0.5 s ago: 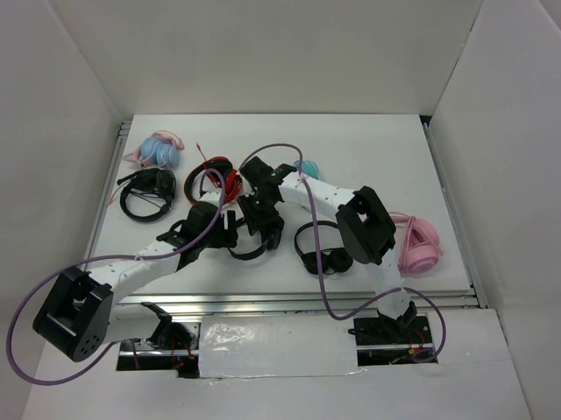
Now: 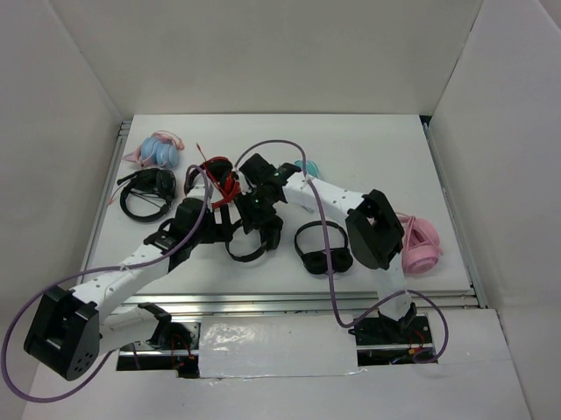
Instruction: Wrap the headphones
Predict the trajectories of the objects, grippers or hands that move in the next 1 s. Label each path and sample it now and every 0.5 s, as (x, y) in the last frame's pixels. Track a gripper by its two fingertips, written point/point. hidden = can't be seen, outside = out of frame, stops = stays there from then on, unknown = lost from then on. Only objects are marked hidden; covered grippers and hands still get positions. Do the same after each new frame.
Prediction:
robot's left gripper: (205, 227)/(231, 227) (190, 225)/(216, 220) (166, 210)/(192, 196)
robot's right gripper: (246, 233)/(255, 229) (231, 232)/(252, 220) (285, 177)/(309, 173)

